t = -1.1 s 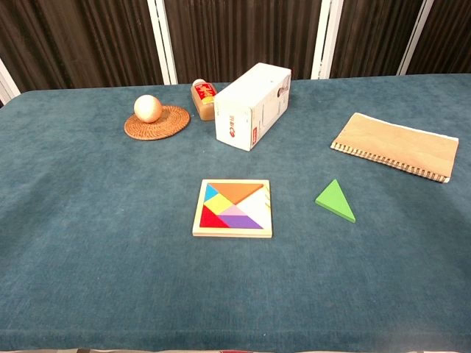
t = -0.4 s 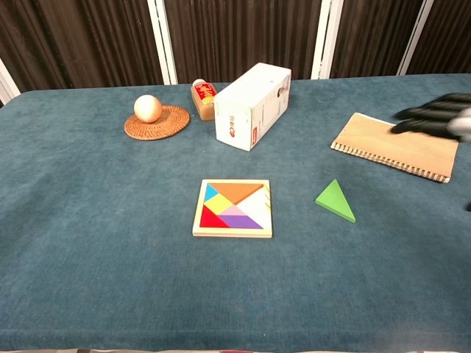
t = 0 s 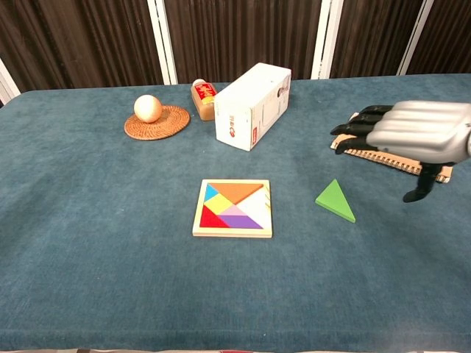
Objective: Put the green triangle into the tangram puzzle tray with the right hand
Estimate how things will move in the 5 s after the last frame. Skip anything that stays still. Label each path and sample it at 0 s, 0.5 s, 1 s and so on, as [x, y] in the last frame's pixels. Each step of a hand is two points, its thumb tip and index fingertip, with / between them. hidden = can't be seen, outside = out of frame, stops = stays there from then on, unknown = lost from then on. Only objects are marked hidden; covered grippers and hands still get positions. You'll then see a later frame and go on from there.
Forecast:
green triangle piece: [336, 201] [336, 201] [335, 201] [332, 201] [318, 182] [266, 178] [258, 194] [259, 193] [253, 199] [254, 201] [257, 201]
right robot hand: [405, 199]/[336, 152] [373, 214]/[321, 180] [355, 212]/[317, 188] [346, 210]/[320, 191] [332, 191]/[307, 169] [279, 188]/[256, 164] [270, 202]/[248, 179] [270, 201]/[250, 180] [264, 207]/[244, 185] stops

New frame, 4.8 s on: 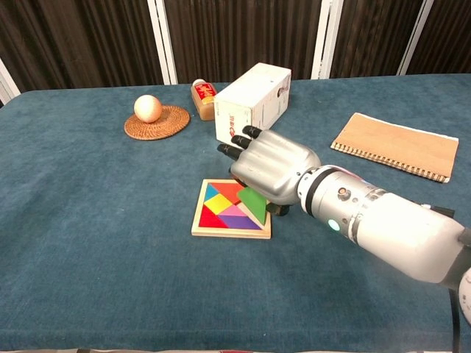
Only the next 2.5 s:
right robot hand: [267, 207]/[247, 186] [268, 209]/[247, 189] [268, 209]/[248, 188] [267, 209]/[246, 189] [265, 206]/[242, 187] [265, 204]/[238, 181]

